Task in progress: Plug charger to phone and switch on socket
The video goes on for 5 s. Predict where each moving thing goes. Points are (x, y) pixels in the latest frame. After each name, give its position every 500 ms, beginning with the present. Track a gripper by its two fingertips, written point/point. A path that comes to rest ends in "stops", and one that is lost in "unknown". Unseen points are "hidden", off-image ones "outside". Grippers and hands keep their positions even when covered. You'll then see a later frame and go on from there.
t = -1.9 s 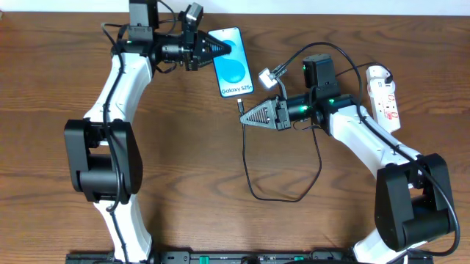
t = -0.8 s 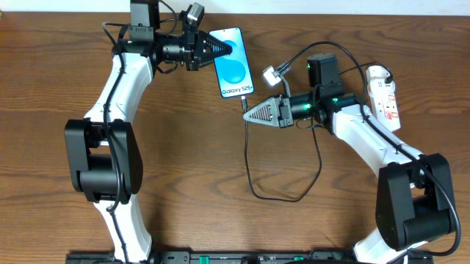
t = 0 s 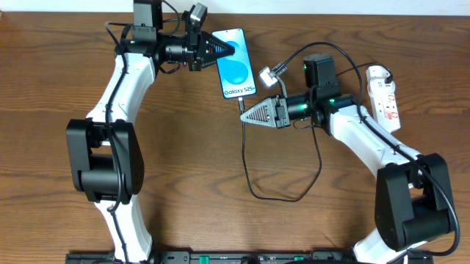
robot's right gripper: (241, 118)/(241, 118) (241, 118)/(241, 118) (241, 117)/(241, 117) (241, 117)/(241, 117) (241, 116)/(241, 116) (240, 113)/(240, 113) (240, 112)/(240, 112) (242, 108)/(242, 108) (241, 104)/(241, 104) stops

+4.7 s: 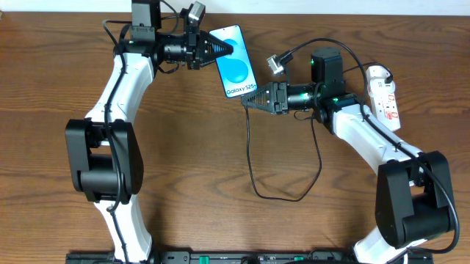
blue-screen smartphone: (234, 62) (232, 77) (230, 92) (226, 108) (224, 113) (223, 115) (221, 116) stops
black charger cable: (321, 168) (324, 171) (326, 174) (329, 177) stops
robot's left gripper: (232, 52)/(232, 51) (230, 58)/(231, 57) (227, 81)/(227, 80) (221, 100)/(221, 100) (219, 106)/(220, 105) (217, 107)/(220, 105) (212, 112)/(219, 105) (191, 111)/(203, 104) (156, 105)/(171, 99) (136, 68)/(154, 61) (127, 79)/(163, 65)
robot's right gripper: (242, 100)/(244, 102) (243, 100)/(247, 102) (250, 101)/(261, 107) (251, 102)/(266, 107) (251, 102)/(266, 107) (251, 103)/(266, 108) (252, 104)/(266, 108) (252, 106)/(267, 110) (259, 113)/(275, 117) (316, 86)/(323, 88) (393, 89)/(393, 89)

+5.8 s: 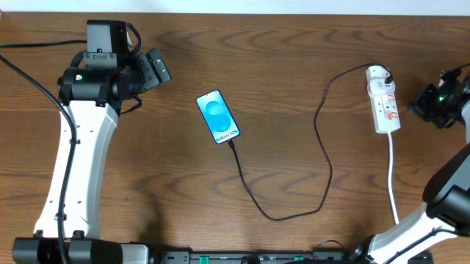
robot's right gripper: (406, 106)/(406, 106) (400, 106)/(400, 106) (401, 96)/(401, 96) (398, 93)/(398, 93) (392, 98)/(392, 98) (392, 98)/(392, 98) (391, 96)/(391, 96) (390, 95)/(390, 95) stops

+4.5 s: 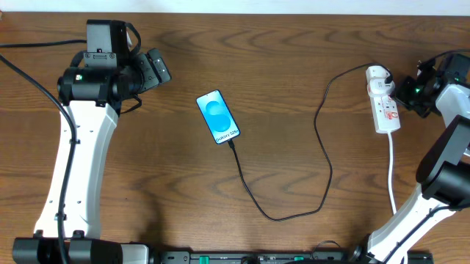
robot's right gripper: (388, 95)/(388, 95) (387, 97)/(387, 97) (386, 97)/(386, 97) (386, 98)/(386, 98) (434, 77)/(435, 78) (423, 57)/(434, 60) (390, 98)/(426, 111) (391, 99)/(427, 111) (373, 79)/(420, 77) (363, 116)/(410, 114) (351, 139)/(394, 138)

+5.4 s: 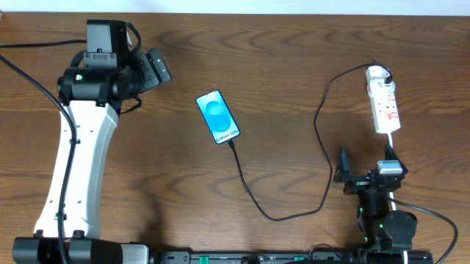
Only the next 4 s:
robot's left gripper: (127, 79)/(163, 64) (127, 79)/(163, 64) (127, 81)/(163, 66) (115, 96)/(152, 81) (105, 127)/(145, 115) (110, 149)/(148, 142) (109, 153)/(148, 148) stops

